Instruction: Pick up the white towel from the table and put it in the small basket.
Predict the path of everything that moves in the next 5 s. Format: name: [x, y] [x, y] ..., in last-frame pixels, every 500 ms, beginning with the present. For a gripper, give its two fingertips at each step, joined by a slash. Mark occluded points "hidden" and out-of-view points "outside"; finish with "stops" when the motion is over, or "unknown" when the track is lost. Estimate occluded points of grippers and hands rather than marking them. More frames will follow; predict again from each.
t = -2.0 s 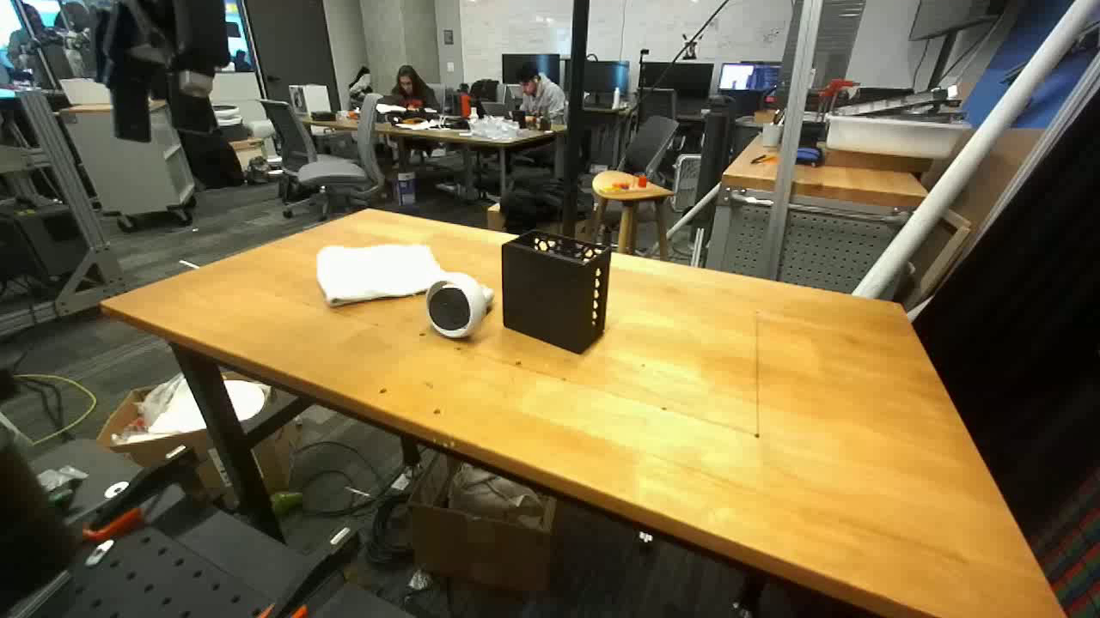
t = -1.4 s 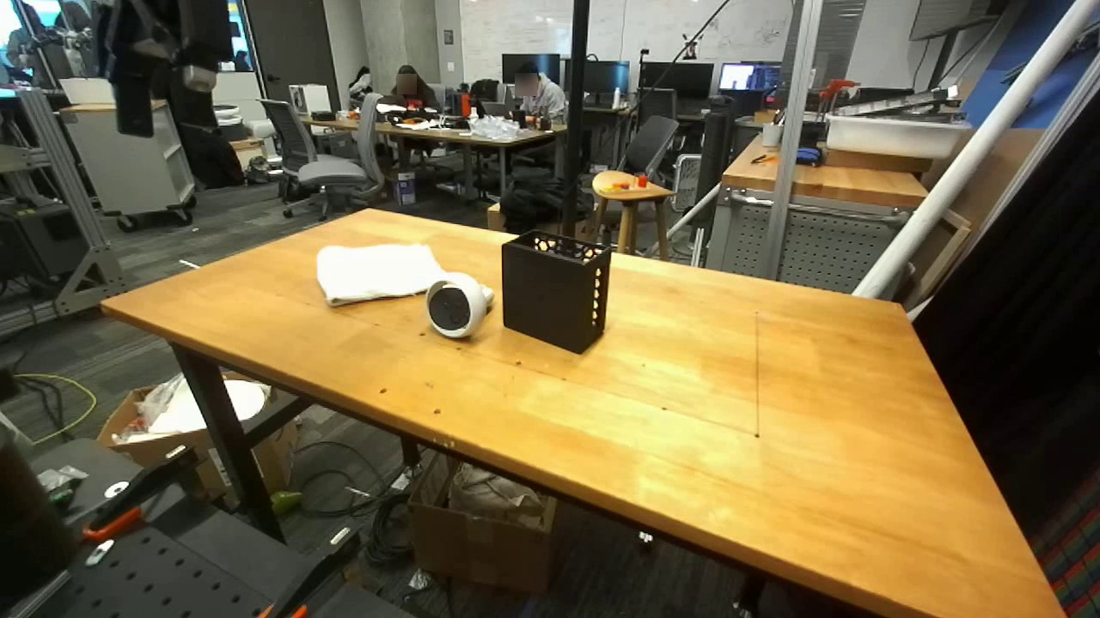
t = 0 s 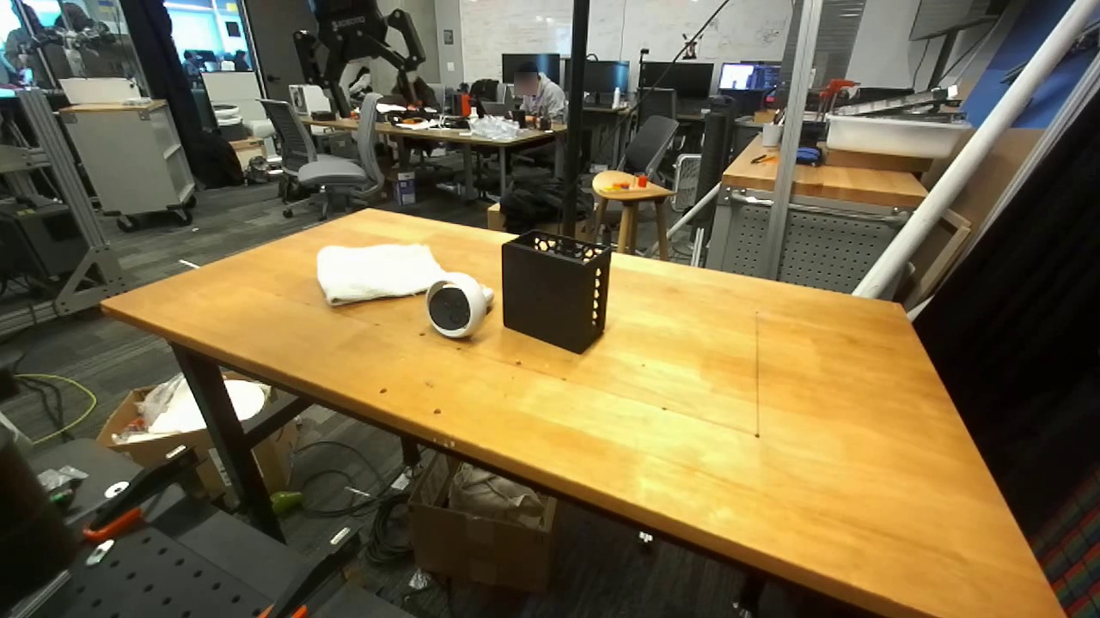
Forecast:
white towel: [378, 273] [378, 273] [378, 273] [378, 273] [378, 273] [379, 269] [385, 241] [392, 201] [416, 174] [454, 160] [490, 149]
gripper: [413, 105]/[352, 118] [421, 142]/[366, 152] [404, 191]/[351, 199] [415, 230]/[366, 238] [423, 266]/[376, 272] [412, 277]/[382, 281] [395, 262]/[390, 263] [394, 202]/[394, 202] [413, 144]/[413, 144] [451, 129]/[451, 129] [504, 132]/[504, 132]

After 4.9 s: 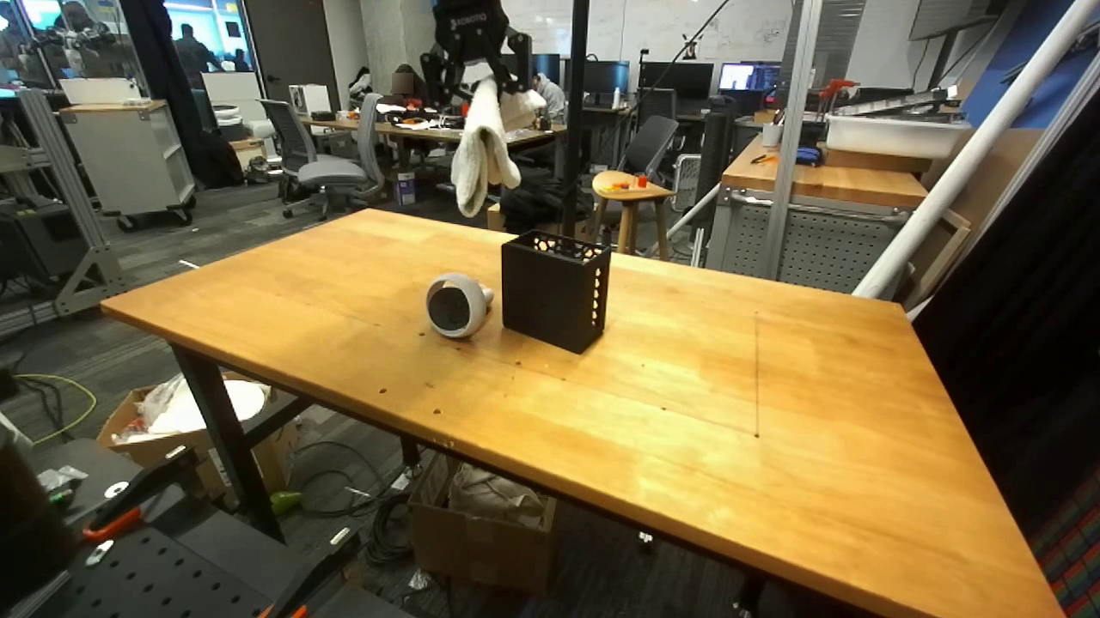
white towel: [486, 148] [515, 160] [543, 172] [544, 185] [542, 199] [545, 215] [538, 231] [534, 239] [530, 245] stops
gripper: [496, 131]/[496, 131] [544, 148]/[544, 148] [553, 157]/[553, 157] [557, 162]/[557, 162] [551, 182]/[551, 182] [558, 204]/[558, 204] [558, 225]/[558, 225] [549, 254]/[549, 254] [543, 267]/[543, 267] [537, 271]/[537, 271] [542, 275]/[535, 272]

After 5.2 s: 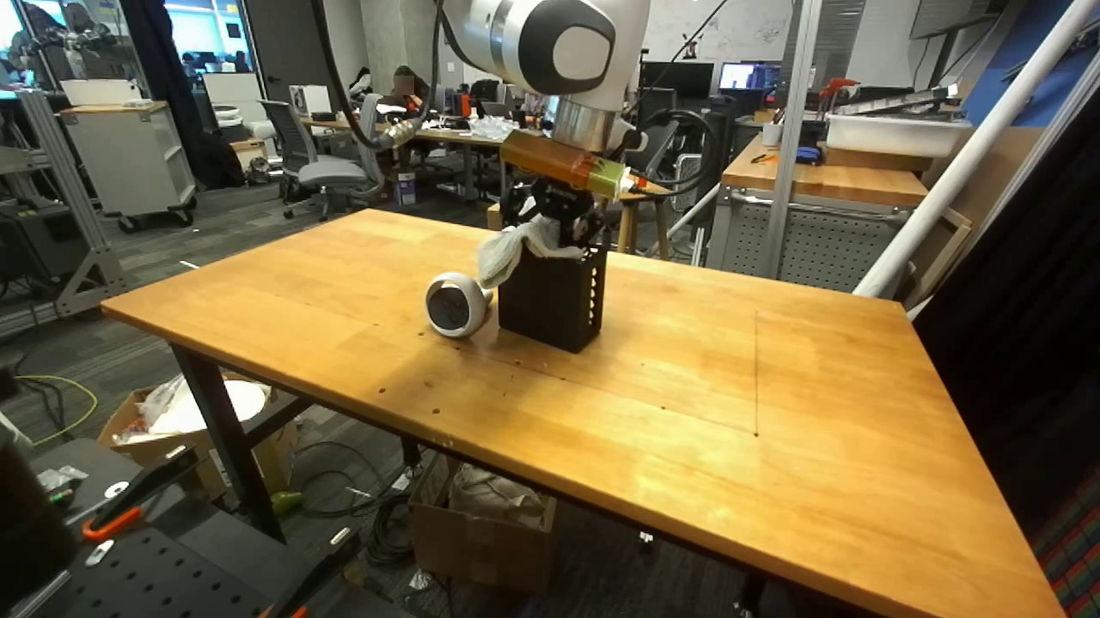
white towel: [526, 247] [521, 244] [521, 244] [521, 244] [521, 244] [521, 245] [527, 247] [541, 248] [549, 251] stops
small black perforated basket: [552, 292] [548, 292] [548, 292] [548, 292] [548, 292] [548, 292] [551, 295] [560, 304] stops
gripper: [555, 271]/[534, 264] [577, 236]/[521, 225] [571, 228]/[517, 222] [565, 205]/[546, 206] [551, 204]/[550, 204] [542, 220]/[541, 220] [541, 249]/[540, 249] [563, 271]/[562, 271] [565, 281]/[565, 281] [560, 298]/[560, 298] [555, 312]/[554, 312]

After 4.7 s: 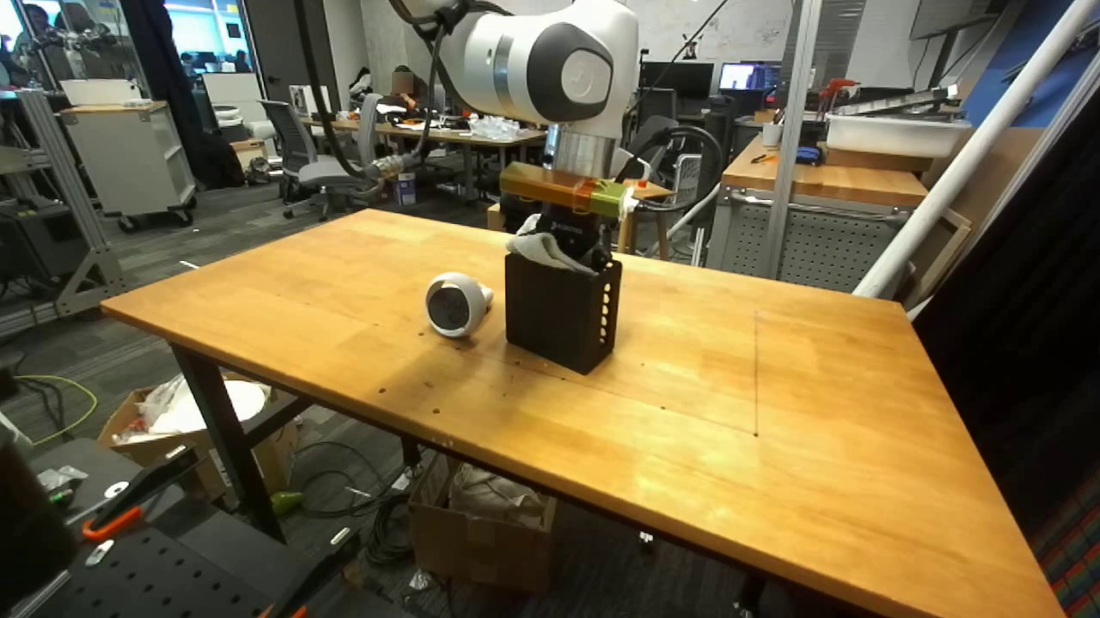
gripper: [555, 310]/[555, 310] [555, 311]/[554, 311] [564, 268]/[564, 268] [561, 203]/[561, 203] [538, 219]/[537, 219] [518, 242]/[518, 242] [520, 260]/[520, 260] [527, 262]/[527, 262] [549, 243]/[548, 243] [552, 246]/[551, 246] [553, 257]/[552, 257]

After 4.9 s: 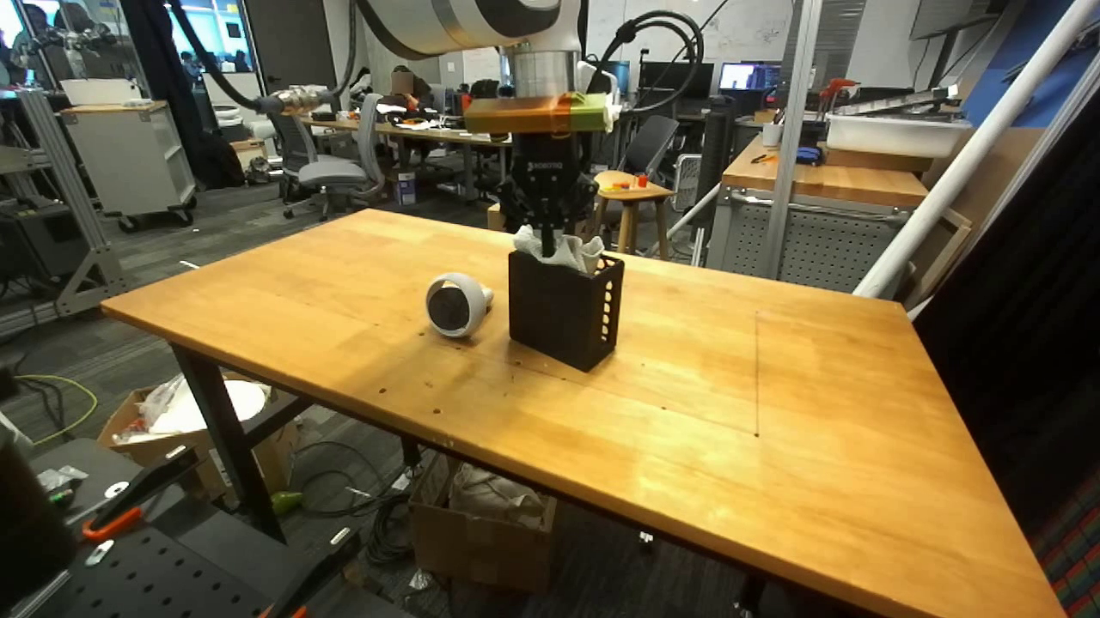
gripper: [552, 258]/[551, 258] [557, 256]/[557, 256] [558, 275]/[558, 275] [557, 292]/[556, 292] [556, 302]/[556, 302] [555, 270]/[555, 270] [532, 210]/[532, 211] [511, 186]/[511, 186] [513, 212]/[513, 212] [517, 228]/[517, 228] [529, 239]/[528, 239]

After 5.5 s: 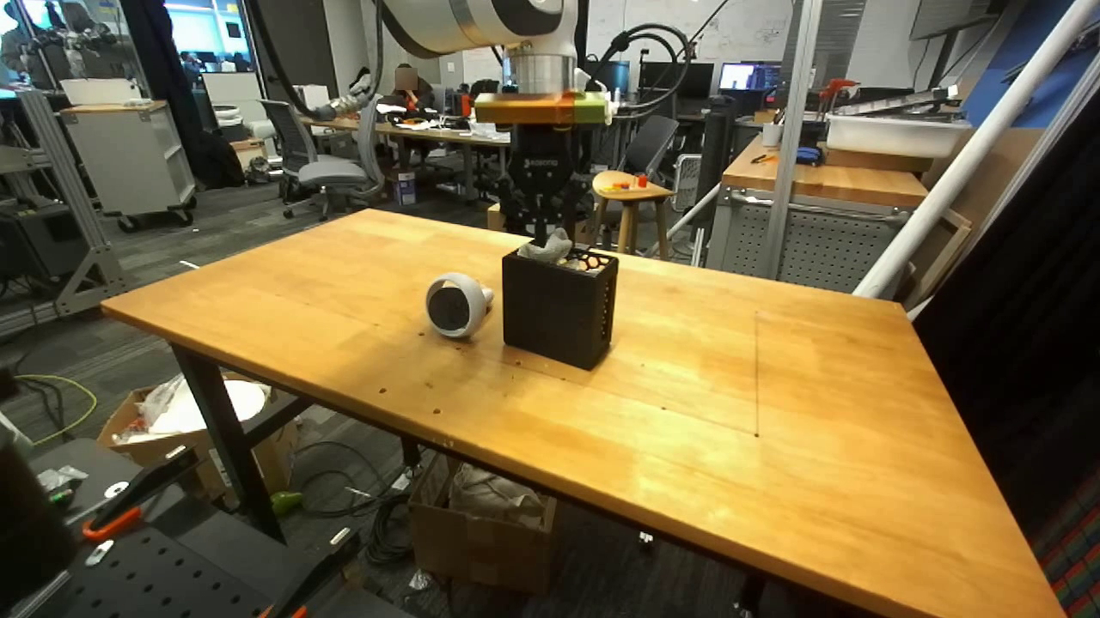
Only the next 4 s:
gripper: [544, 254]/[543, 254] [549, 270]/[549, 270] [555, 282]/[554, 282] [552, 295]/[551, 295] [537, 315]/[536, 315] [528, 325]/[527, 325] [552, 280]/[551, 280] [562, 187]/[562, 187] [572, 176]/[549, 177]

